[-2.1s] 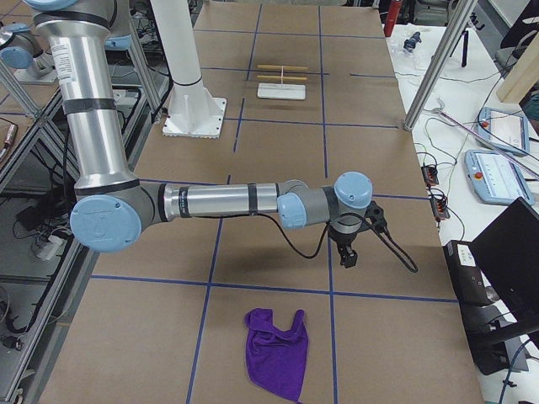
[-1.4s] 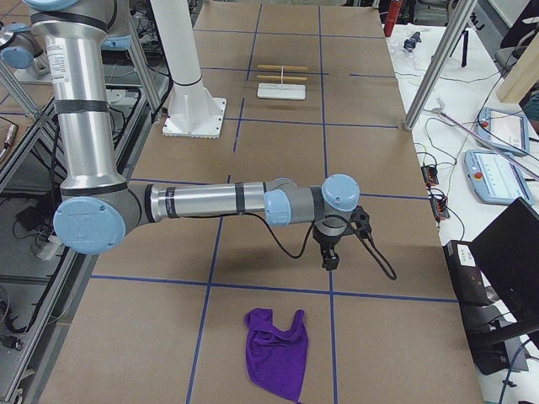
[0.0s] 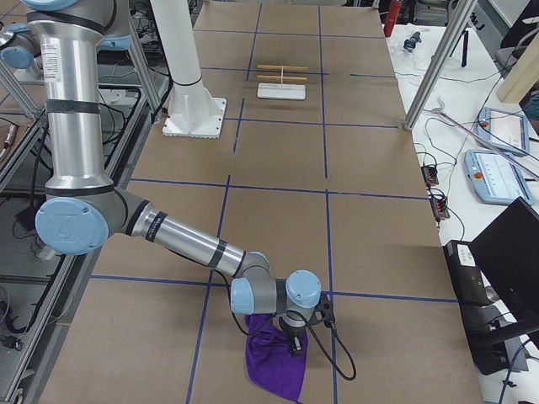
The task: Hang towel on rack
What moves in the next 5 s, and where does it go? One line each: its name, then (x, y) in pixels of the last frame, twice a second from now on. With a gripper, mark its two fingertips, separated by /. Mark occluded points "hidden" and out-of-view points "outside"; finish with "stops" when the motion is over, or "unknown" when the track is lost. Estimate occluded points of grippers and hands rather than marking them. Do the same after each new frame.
purple towel: (277, 354) (277, 354) (290, 316) (310, 255) (305, 181) (291, 102) (288, 85) stops
left gripper: (293, 355)/(300, 353) (298, 344)/(304, 342) (304, 295)/(308, 294) (310, 226)/(313, 225) (303, 152)/(307, 151) (292, 76)/(295, 76) (291, 58)/(294, 58) (292, 55)/(296, 55) stops
right gripper: outside outside outside outside outside (318, 39)/(324, 38) (316, 44)/(321, 43) (312, 51)/(318, 50) (309, 57)/(314, 57) (306, 59)/(310, 58) (302, 59)/(305, 58)

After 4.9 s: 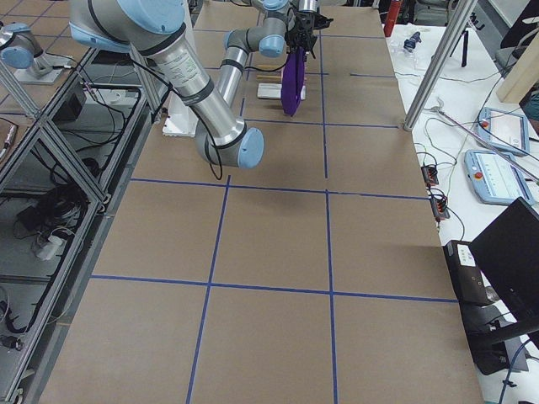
purple towel: (292, 82) (288, 84) (285, 85) (282, 84) (280, 82) stops
left gripper: (295, 52)/(298, 52) (290, 64)/(294, 64) (286, 76)/(289, 75) (289, 98)/(293, 97) (299, 129)/(303, 128) (309, 160)/(313, 159) (318, 207)/(323, 206) (321, 252)/(327, 252) (320, 268)/(327, 268) (321, 270)/(329, 269) (323, 271)/(330, 270)
right gripper: (303, 59)/(307, 58) (294, 58)/(298, 57) (285, 56)/(289, 56) (285, 50)/(288, 50) (291, 39)/(294, 38) (297, 28)/(300, 27) outside outside outside outside outside

